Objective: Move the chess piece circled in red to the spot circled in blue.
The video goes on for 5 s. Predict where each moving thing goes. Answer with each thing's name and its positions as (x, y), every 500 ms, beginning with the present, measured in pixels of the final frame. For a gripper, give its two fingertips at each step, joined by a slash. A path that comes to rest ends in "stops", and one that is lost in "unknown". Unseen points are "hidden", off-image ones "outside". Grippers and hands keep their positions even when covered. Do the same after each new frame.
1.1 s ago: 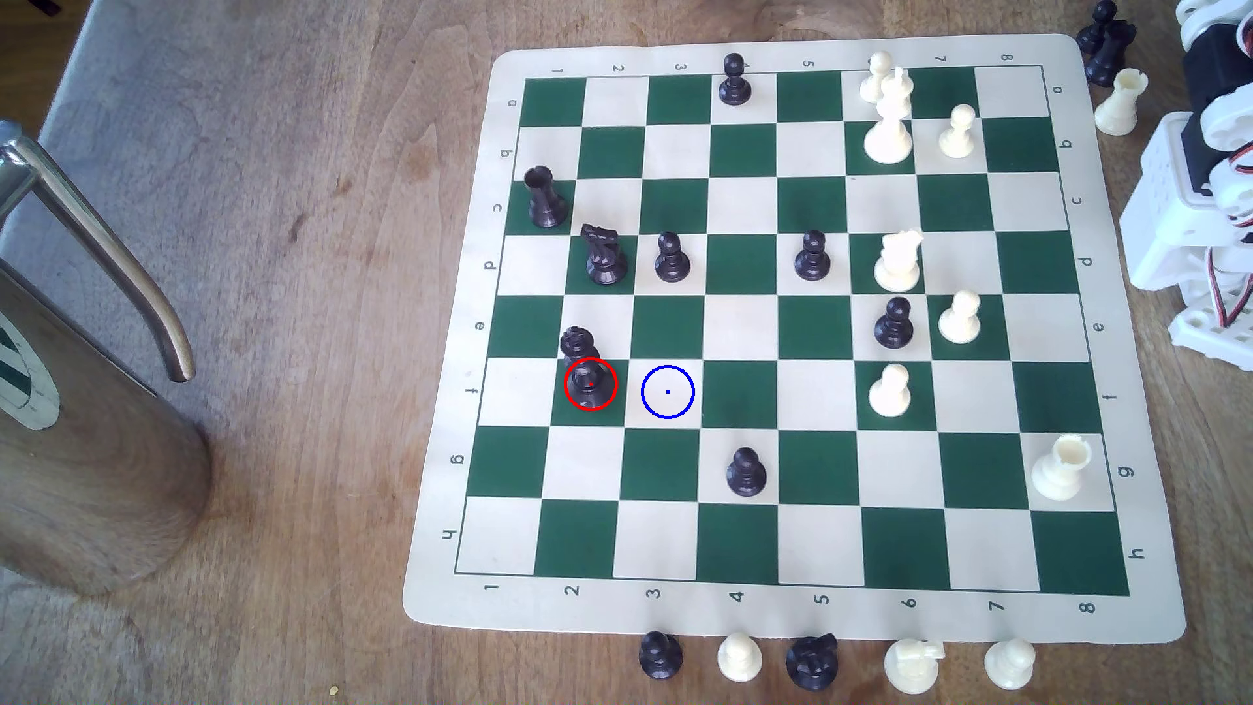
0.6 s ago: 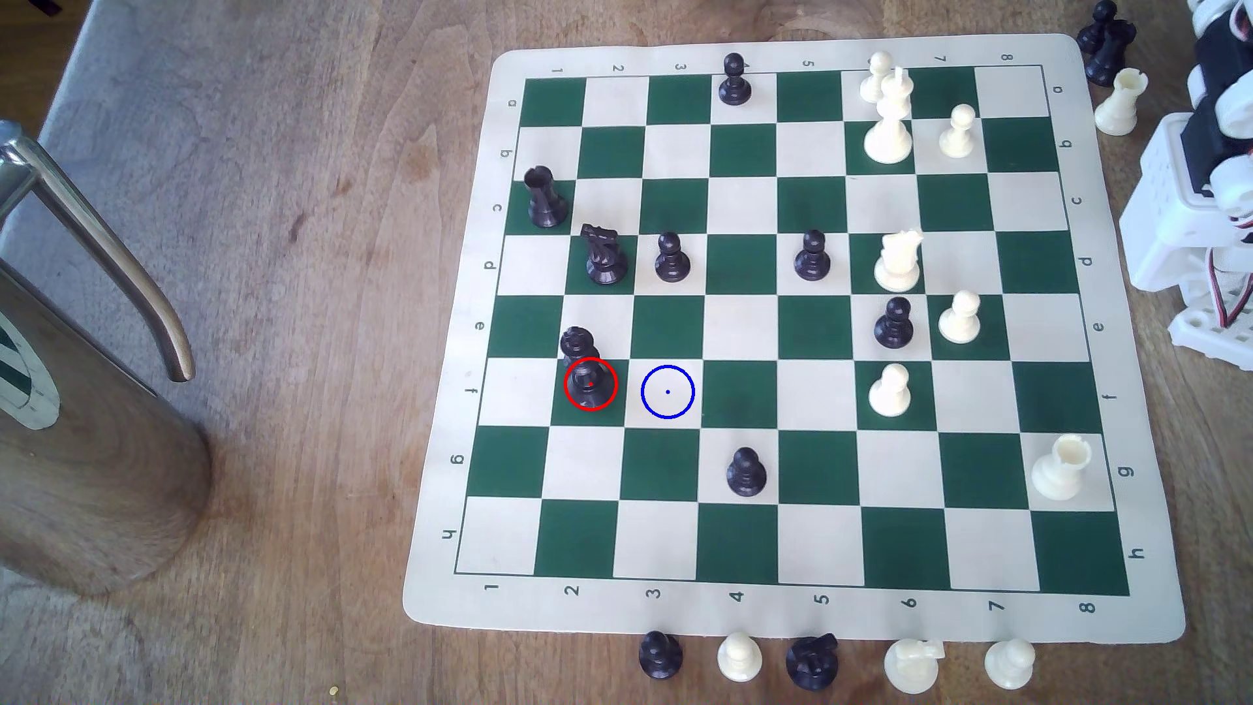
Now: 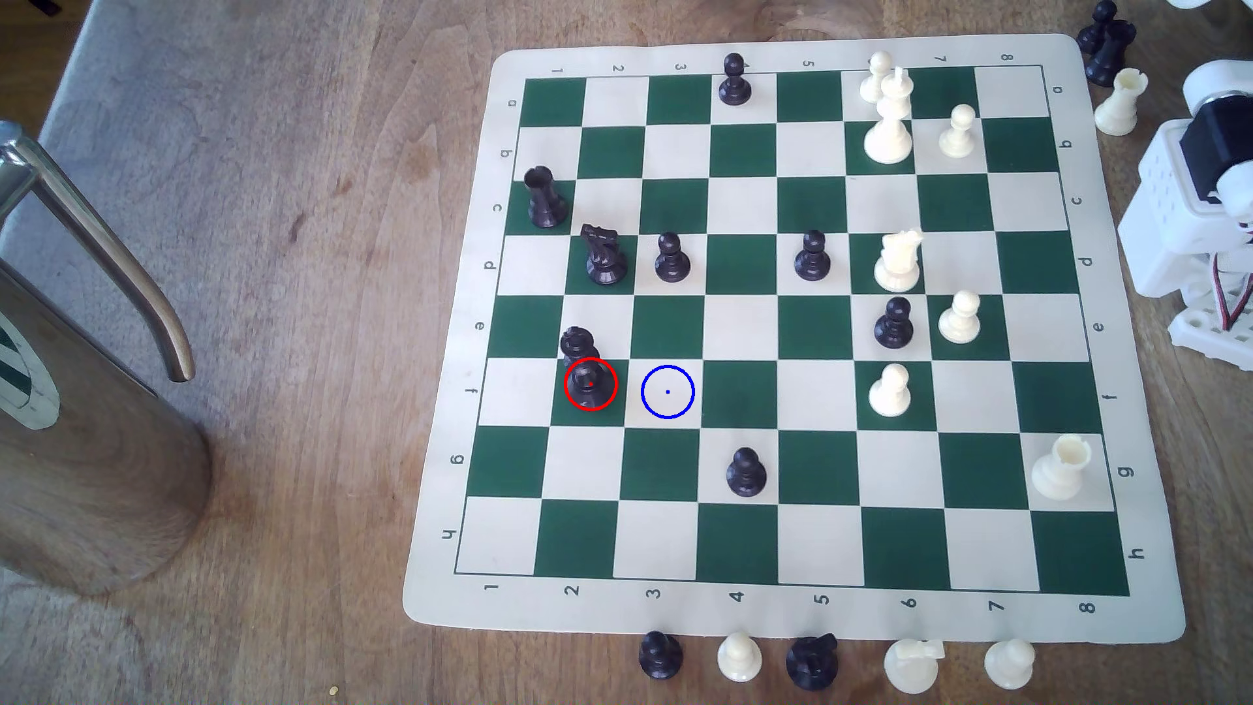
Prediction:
gripper: outside (836, 140)/(819, 92) (851, 199)/(830, 114) (697, 258)/(693, 180) (600, 299)/(604, 230) (574, 336)/(580, 271) (576, 349)/(583, 287) (577, 368)/(583, 309) (562, 366)/(567, 322) (571, 366)/(574, 337) (576, 371)/(577, 360)

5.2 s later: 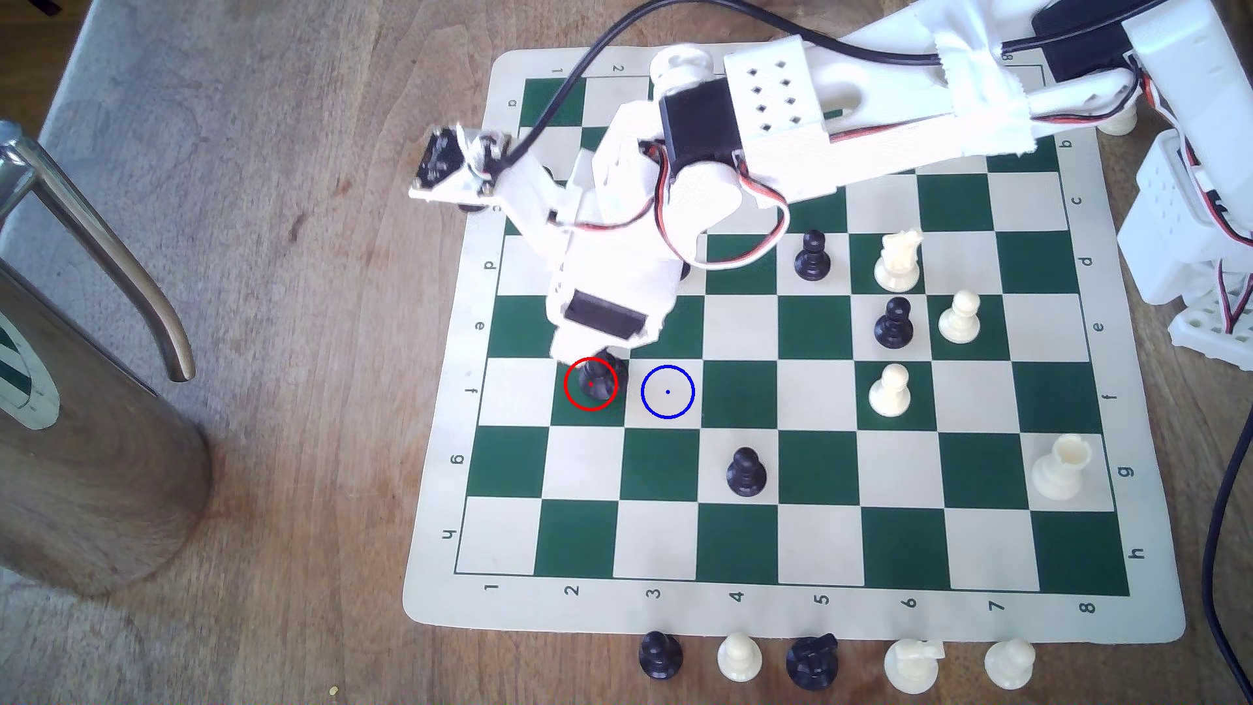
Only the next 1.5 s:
black chess king: (589, 362) (599, 313) (620, 318) (648, 358)
gripper: (561, 367)/(562, 357) (531, 269)/(533, 259) (608, 333)/(610, 323) (618, 377)/(619, 367)

